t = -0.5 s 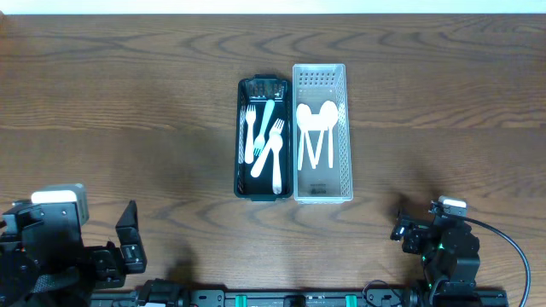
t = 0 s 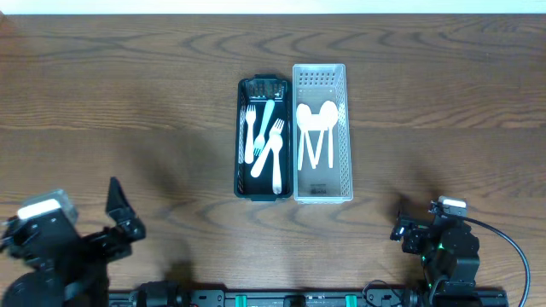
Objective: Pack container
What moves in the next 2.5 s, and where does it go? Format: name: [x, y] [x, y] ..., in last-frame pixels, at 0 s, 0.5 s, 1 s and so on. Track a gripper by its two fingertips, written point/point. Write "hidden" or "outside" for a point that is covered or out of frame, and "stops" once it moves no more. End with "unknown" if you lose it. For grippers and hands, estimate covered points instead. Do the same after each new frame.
robot's left gripper: [55, 201]/[118, 179] [109, 201]/[152, 180] [124, 207]/[162, 186] [133, 209]/[170, 190] stops

